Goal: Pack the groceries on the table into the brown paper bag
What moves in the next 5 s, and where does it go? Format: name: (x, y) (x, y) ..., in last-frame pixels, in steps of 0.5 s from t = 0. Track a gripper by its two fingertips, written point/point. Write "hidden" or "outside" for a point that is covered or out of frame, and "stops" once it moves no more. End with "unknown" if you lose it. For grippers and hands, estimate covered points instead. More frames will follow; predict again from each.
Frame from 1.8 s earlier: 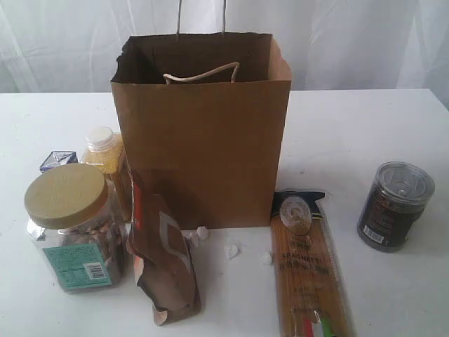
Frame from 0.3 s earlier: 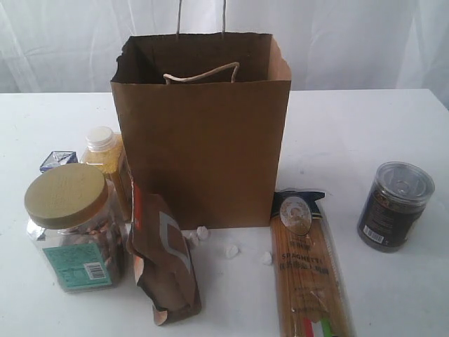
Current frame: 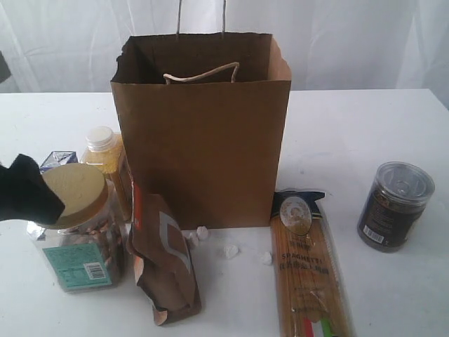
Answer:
clear nut jar with gold lid: (76, 227) (76, 227) (76, 227) (76, 227) (76, 227) (76, 227) (63, 207) (46, 181) (18, 43) (65, 3) (101, 7)
robot's left gripper: (7, 139)/(76, 158) (26, 99)/(95, 119) (51, 125)/(115, 145) (53, 126)/(116, 150) (58, 136)/(120, 159) (67, 147)/(127, 169) (68, 150)/(127, 173) (17, 85)/(84, 117) outside outside outside

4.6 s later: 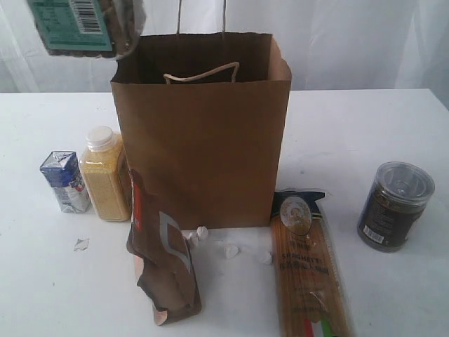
clear nut jar with gold lid: (79, 0) (107, 9) (136, 18) (164, 27) (175, 83) (181, 119) (182, 129) (191, 127) (199, 126) (201, 136) (201, 145)
brown paper bag: (201, 131) (201, 131) (201, 131) (201, 131) (201, 132) (192, 133) (182, 133) (191, 137) (198, 141) (196, 141) (193, 140)
robot's left gripper: outside outside outside outside outside (167, 20)/(224, 38) (170, 33)/(226, 50) outside/(236, 21) (195, 24)/(255, 46) (198, 35)/(257, 56) (201, 45)/(258, 66)

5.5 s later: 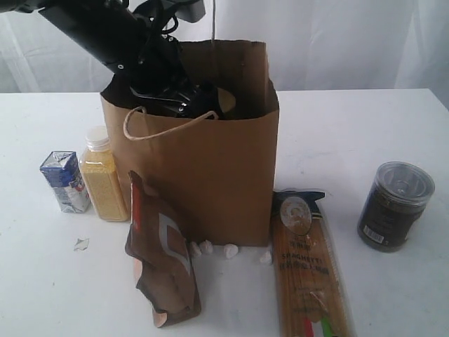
clear nut jar with gold lid: (200, 145) (195, 131) (194, 133) hidden hidden hidden hidden hidden hidden hidden hidden
robot's left gripper: (200, 48)/(256, 71) (190, 30)/(248, 55) (189, 33)/(248, 58) (178, 8)/(241, 34) outside outside outside outside outside outside outside

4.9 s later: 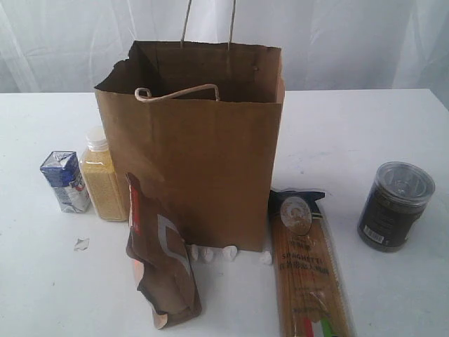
dark can with silver lid: (395, 206) (395, 206) (395, 206) (395, 206) (395, 206) (395, 206) (395, 206) (395, 206) (399, 185) (406, 135) (335, 25)
robot's right gripper: outside outside outside outside outside (392, 163)/outside (380, 173)/(445, 161) (365, 203)/(424, 191) (370, 207)/(416, 197) (386, 129)/(441, 119) outside

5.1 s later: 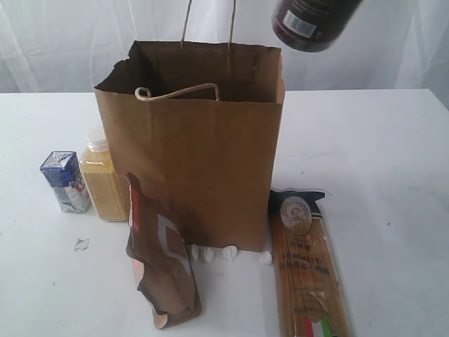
dark can with silver lid: (320, 4) (232, 40) (220, 96) (213, 108) (169, 76) (157, 100) (153, 105) (149, 98) (113, 122) stops
brown paper bag: (193, 143) (193, 143) (193, 143) (190, 142) (190, 141) (189, 142) (189, 142) (190, 141) (179, 143) stops
robot's right gripper: outside (206, 14)/outside (197, 95)/(239, 64) (193, 110)/(231, 80) (142, 50)/(188, 26) (134, 97)/(176, 74) (137, 101)/(179, 78) (130, 75)/(178, 50) (137, 27)/outside outside outside

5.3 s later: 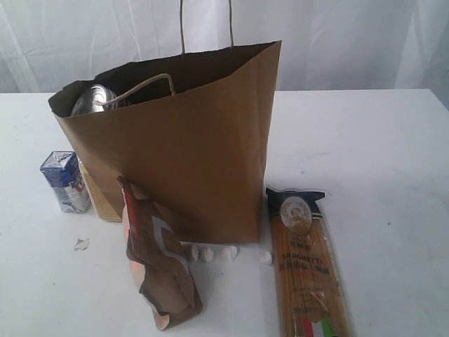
robot's right gripper: outside (335, 193)/(398, 164) (299, 263)/(334, 240) (270, 272)/(291, 239) (244, 289)/(265, 259) (190, 296)/(219, 258) (126, 292)/(167, 242) (207, 263)/(248, 235) (278, 249)/(322, 235) (303, 249)/(349, 241) (357, 215)/(357, 215)

